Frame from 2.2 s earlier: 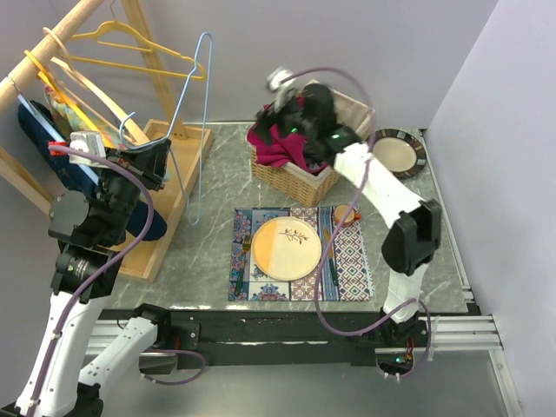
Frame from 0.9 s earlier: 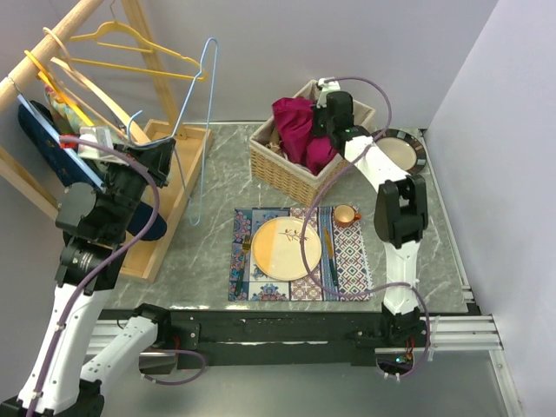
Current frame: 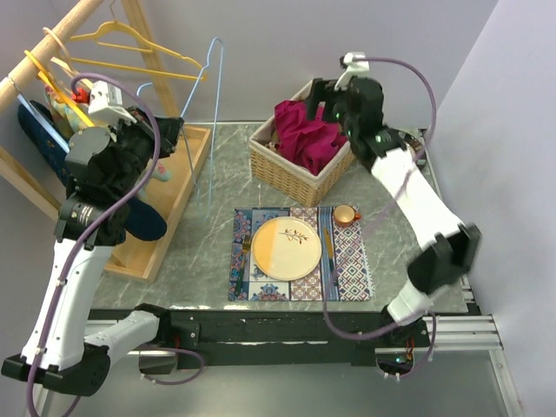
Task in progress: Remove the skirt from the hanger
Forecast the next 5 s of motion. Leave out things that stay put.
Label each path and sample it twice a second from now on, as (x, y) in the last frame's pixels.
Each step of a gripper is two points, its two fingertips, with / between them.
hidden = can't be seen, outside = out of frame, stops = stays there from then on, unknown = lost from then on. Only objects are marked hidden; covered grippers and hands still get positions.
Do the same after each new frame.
blue wire hanger: (196, 117) (191, 122) (187, 115) (161, 123) (166, 84) (161, 61) (138, 74) (129, 71) (120, 65) (112, 69) (107, 78)
robot's left gripper: (179, 119)/(179, 119) (175, 113)/(175, 113) (169, 108)/(169, 108) (157, 115)/(167, 107) (110, 124)/(133, 124) (162, 163)/(189, 179) (184, 187)/(209, 207) stops
robot's right gripper: (304, 102)/(333, 100) (227, 177)/(247, 160) (204, 201)/(218, 186) (216, 183)/(216, 183) (228, 149)/(228, 149) (222, 125)/(222, 125) (202, 130)/(202, 130) (187, 122)/(187, 122) (175, 112)/(175, 112) (167, 119)/(167, 119) (164, 126)/(164, 126)

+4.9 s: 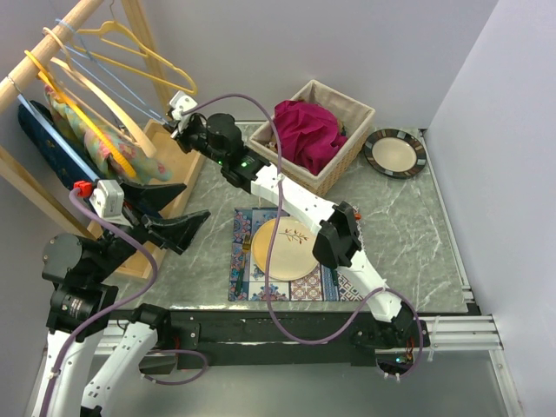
blue wire hanger: (108, 76) (104, 87) (99, 92) (99, 94) (103, 95) (105, 97) (106, 96) (103, 94) (101, 92) (102, 91) (105, 89)
floral pastel skirt: (103, 139) (103, 139) (110, 145) (114, 150) (116, 151) (117, 151) (118, 148) (118, 148) (120, 155) (133, 170) (152, 189)
orange-yellow plastic hanger: (83, 119) (83, 119) (85, 120) (85, 120) (85, 120) (85, 120) (85, 118) (85, 118) (83, 132) (95, 151) (118, 167)
beige hanger: (101, 99) (102, 98) (102, 98) (100, 98) (99, 99) (100, 99) (102, 98) (104, 97) (104, 97) (106, 94) (108, 89)
robot's left gripper: (185, 185)/(208, 209) (174, 178)/(201, 196) (116, 127)/(152, 119) (94, 114)/(127, 95) (85, 127)/(112, 111) (82, 135)/(101, 122) (93, 122)/(95, 121) (88, 121)/(90, 120) (97, 138)/(99, 137) (98, 154)/(100, 153) (119, 184)/(121, 184)
robot's right gripper: (164, 126)/(164, 126) (164, 128)/(172, 120) (197, 139)/(222, 117) (243, 188)/(266, 170) (244, 192)/(266, 176) (247, 193)/(268, 177) (247, 193)/(268, 177) (246, 194)/(268, 177) (245, 196)/(266, 179) (244, 194)/(265, 177) (244, 191)/(265, 174)

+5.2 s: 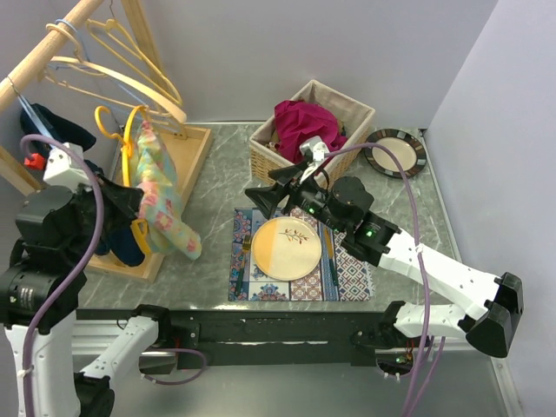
floral pastel skirt: (161, 198) (167, 199) (159, 186) (160, 194) (171, 206) (201, 190) (207, 164) (207, 150) (220, 146) (335, 131) (309, 105)
orange-yellow plastic hanger: (129, 175) (131, 180) (116, 171) (122, 172) (142, 177) (176, 158) (186, 135) (186, 132) (181, 140) (169, 138) (166, 139)
robot's left gripper: (139, 191)/(141, 190) (141, 200)/(142, 199) (128, 185)/(130, 184) (119, 189)/(121, 188) (148, 207)/(150, 207) (176, 187)/(177, 188) (185, 155)/(186, 155) (183, 158)/(184, 158) (178, 166)/(179, 166) (172, 164)/(173, 164) (167, 172)/(169, 172)
robot's right gripper: (246, 189)/(268, 172) (253, 183)/(275, 165) (261, 182)/(284, 164) (261, 184)/(283, 165) (262, 186)/(286, 167) (245, 211)/(265, 185) (205, 212)/(227, 183) (193, 184)/(198, 179) (243, 151)/(243, 151) (347, 86)/(347, 86) (340, 62)/(340, 62)

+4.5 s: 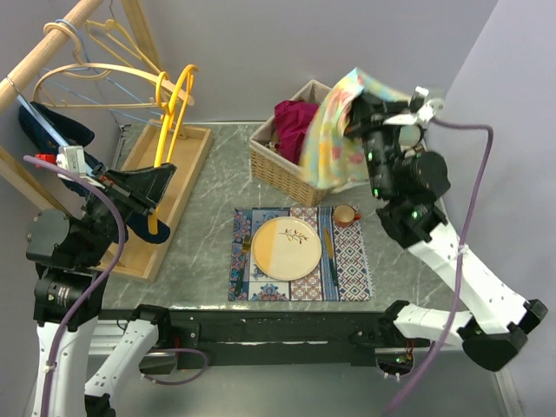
floral pastel skirt: (344, 130) (306, 103) (292, 123) (300, 121) (308, 120) (314, 118) (319, 115) (315, 120) (304, 130) stops
orange-yellow plastic hanger: (169, 137) (166, 139) (163, 137) (160, 135) (159, 134) (157, 132) (155, 130) (155, 130) (154, 127) (127, 125) (106, 129)
robot's left gripper: (171, 164)/(173, 164) (167, 172)/(169, 172) (165, 171)/(166, 172) (163, 169)/(165, 170) (164, 166)/(165, 166) (161, 163)/(162, 163) (160, 162)/(162, 162) (161, 161)/(163, 162) (162, 153)/(163, 153) (146, 148)/(148, 148) (109, 159)/(111, 159)
robot's right gripper: (350, 81)/(350, 81) (336, 65)/(336, 65) (327, 133)/(327, 133) (355, 120)/(355, 120) (361, 103)/(361, 103) (355, 94)/(355, 94) (367, 82)/(367, 82) (330, 89)/(330, 89) (313, 131)/(314, 131) (309, 128)/(335, 131) (315, 131)/(343, 135)

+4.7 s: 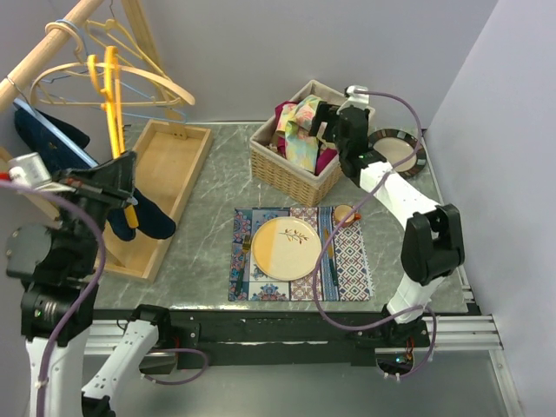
blue wire hanger: (108, 89) (109, 86) (106, 88) (100, 87) (98, 87) (97, 87) (100, 88) (101, 92) stops
orange-yellow plastic hanger: (114, 126) (101, 131) (91, 137) (82, 125) (78, 123) (77, 123) (80, 121) (74, 126) (71, 130) (70, 131) (75, 128)
beige hanger: (108, 83) (109, 82) (109, 87) (105, 93) stops
robot's left gripper: (131, 151)/(132, 151) (111, 156)/(112, 156) (109, 143)/(110, 142) (100, 129)/(100, 128) (93, 120)/(94, 118) (96, 130)/(105, 114) (110, 137)/(139, 123) (74, 147)/(112, 132) (60, 162)/(89, 143) (72, 159)/(91, 147) (75, 161)/(81, 156)
robot's right gripper: (314, 120)/(342, 124) (317, 135)/(345, 139) (318, 132)/(347, 136) (318, 132)/(347, 135) (313, 134)/(342, 136) (311, 137)/(340, 138) (305, 144)/(335, 143) (303, 158)/(332, 158) (301, 159)/(330, 159) (298, 161)/(327, 160) (293, 164)/(322, 162)

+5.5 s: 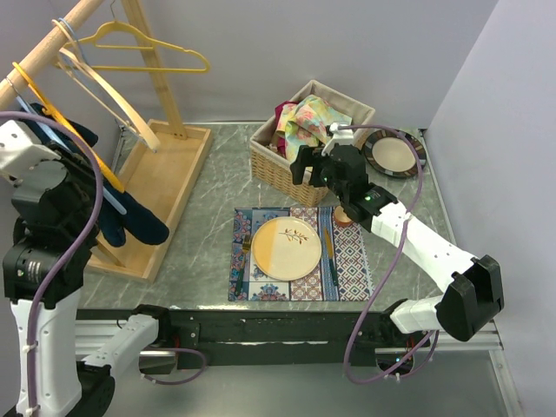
orange-yellow plastic hanger: (71, 130) (70, 134) (70, 134) (71, 131) (79, 122) (84, 121) (98, 101) (92, 98) (75, 105) (65, 114) (64, 123)
dark blue denim skirt: (96, 179) (96, 182) (96, 184) (97, 186) (99, 182) (97, 190) (104, 193) (98, 209) (95, 232) (92, 245) (87, 248)
light blue plastic hanger: (68, 151) (66, 153) (63, 152) (60, 149) (57, 154) (52, 168) (54, 178) (49, 201) (50, 225) (47, 238) (38, 241)
robot's left gripper: (64, 166)/(78, 156) (81, 165)/(83, 163) (70, 163)/(73, 161) (72, 155)/(75, 153) (74, 159)/(77, 157) (69, 173)/(72, 172) (73, 198)/(76, 197) (73, 226)/(76, 225) (82, 257)/(84, 257) (82, 291)/(83, 293) (83, 245)/(85, 245)
robot's right gripper: (291, 166)/(321, 164) (292, 166)/(321, 164) (291, 166)/(321, 164) (292, 163)/(321, 161) (286, 166)/(316, 162) (277, 168)/(306, 161) (264, 172)/(292, 162) (260, 176)/(287, 165) (262, 181)/(289, 168) (269, 176)/(297, 164) (276, 175)/(304, 162)

